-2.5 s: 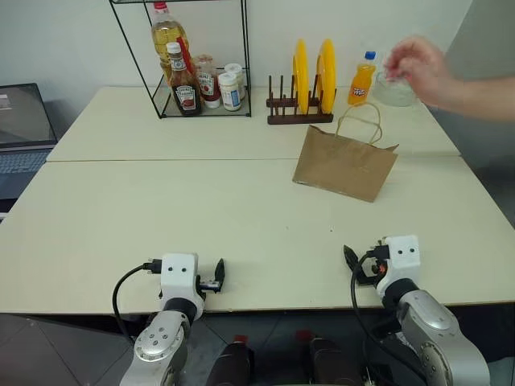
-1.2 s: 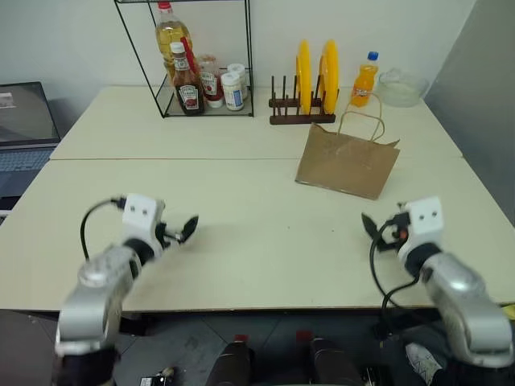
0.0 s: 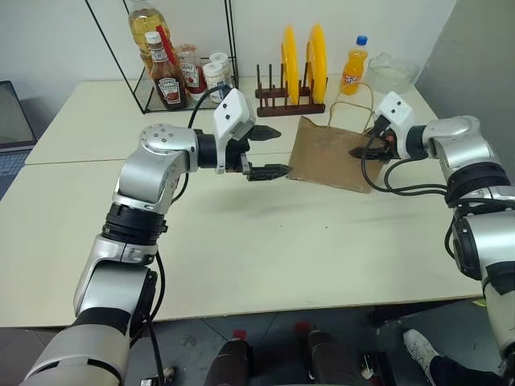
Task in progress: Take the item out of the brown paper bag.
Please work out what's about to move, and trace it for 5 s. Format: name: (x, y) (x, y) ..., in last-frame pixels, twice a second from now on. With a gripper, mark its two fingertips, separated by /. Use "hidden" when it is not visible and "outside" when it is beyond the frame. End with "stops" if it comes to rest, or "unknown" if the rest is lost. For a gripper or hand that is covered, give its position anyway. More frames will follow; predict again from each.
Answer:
brown paper bag: (336, 154) (331, 151) (283, 148) (255, 162) (242, 169) (239, 172) (245, 172) (269, 170) stops
left gripper: (292, 168)/(282, 133) (291, 170)/(278, 135) (245, 195)/(224, 168) (233, 202)/(204, 180) (227, 203)/(194, 184) (227, 202)/(195, 182) (226, 199)/(194, 180) (221, 195)/(190, 175) (219, 194)/(187, 175) (222, 191)/(191, 171) (225, 195)/(196, 175)
right gripper: (348, 152)/(364, 133) (350, 141)/(354, 137) (302, 133)/(305, 127) (272, 146)/(275, 140) (258, 151)/(260, 146) (256, 154)/(258, 149) (264, 154)/(266, 148) (263, 157)/(265, 135) (253, 163)/(256, 128) (276, 164)/(280, 134) (280, 160)/(285, 143)

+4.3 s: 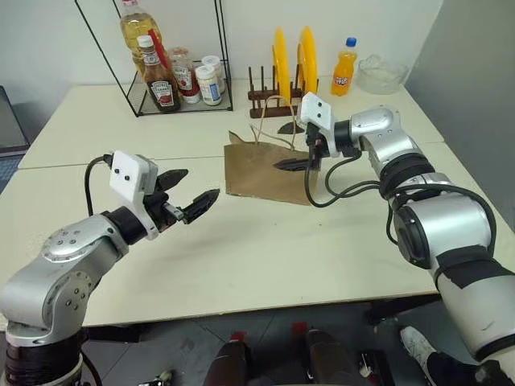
brown paper bag: (270, 170) (269, 170) (268, 171) (258, 173) (249, 175) (243, 176) (250, 175) (245, 182) (241, 200) (242, 226) (246, 224)
left gripper: (220, 190)/(188, 170) (225, 193)/(196, 173) (224, 199)/(195, 179) (221, 199)/(190, 179) (218, 200)/(185, 180) (216, 200)/(183, 181) (189, 129)/(154, 110) (239, 156)/(222, 130) (225, 210)/(232, 179) (201, 252)/(223, 211) (234, 239)/(247, 216)
right gripper: (274, 165)/(277, 132) (279, 162)/(286, 137) (280, 158)/(285, 151) (269, 163)/(272, 149) (259, 169)/(259, 146) (274, 173)/(274, 138) (295, 177)/(314, 151) (307, 190)/(340, 170) (318, 203)/(348, 183) (308, 216)/(332, 190) (309, 244)/(321, 211)

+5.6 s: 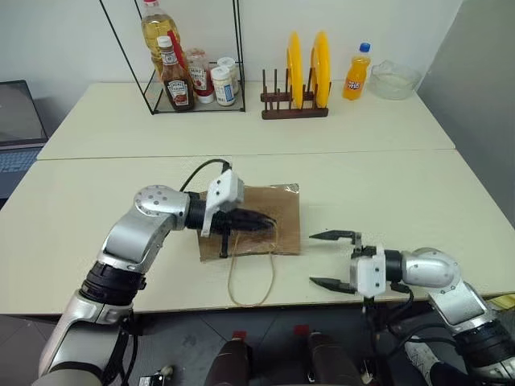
brown paper bag: (249, 222) (249, 207) (250, 205) (249, 199) (251, 195) (254, 194) (256, 192) (257, 189) (254, 188) (256, 178) (255, 177)
cola bottle with red cap: hidden hidden hidden hidden (257, 202) (258, 200) (259, 198) (260, 195) (259, 195) (260, 184) (258, 189)
left gripper: (274, 224)/(275, 220) (273, 191)/(273, 187) (274, 187)/(274, 183) (266, 162)/(266, 159) (265, 149)/(265, 146) (266, 141)/(266, 137) (266, 135)/(266, 132) (268, 125)/(268, 122) (265, 106)/(265, 103) (267, 111)/(267, 107) (276, 116)/(276, 112)
right gripper: (310, 278)/(309, 236) (279, 283)/(272, 252) (258, 274)/(253, 255) (253, 269)/(253, 265) (257, 267)/(256, 264) (258, 266)/(257, 263) (261, 264)/(260, 261) (263, 262)/(262, 258) (265, 267)/(261, 260) (300, 279)/(297, 246) (303, 211)/(308, 191)

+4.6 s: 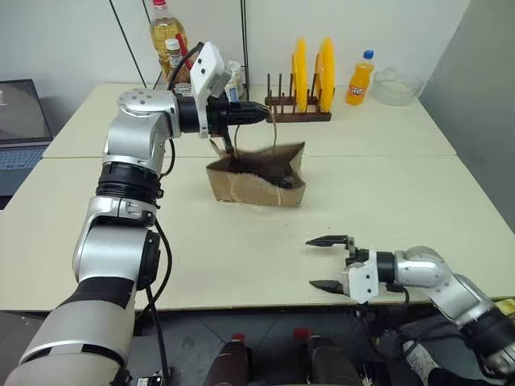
brown paper bag: (257, 175) (254, 177) (252, 178) (253, 179) (257, 195) (256, 201) (261, 197) (266, 199) (259, 189) (263, 187) (258, 187)
cola bottle with red cap: (261, 181) (257, 191) (255, 192) (253, 194) (253, 203) (253, 206) (260, 202) (270, 200) (293, 181) (406, 154) (390, 190)
left gripper: (268, 113)/(268, 109) (278, 117)/(278, 113) (278, 117)/(278, 113) (279, 121)/(279, 117) (281, 123)/(281, 120) (281, 125)/(281, 121) (282, 133)/(282, 129) (272, 123)/(271, 120) (261, 121)/(261, 117) stops
right gripper: (309, 282)/(306, 243) (302, 193)/(308, 179) (239, 188)/(239, 183) (230, 184)/(233, 179) (241, 211)/(245, 191) (246, 217)/(249, 195) (245, 214)/(248, 191) (262, 212)/(266, 191) (287, 203)/(299, 164) (396, 168)/(412, 142) (383, 204)/(395, 177)

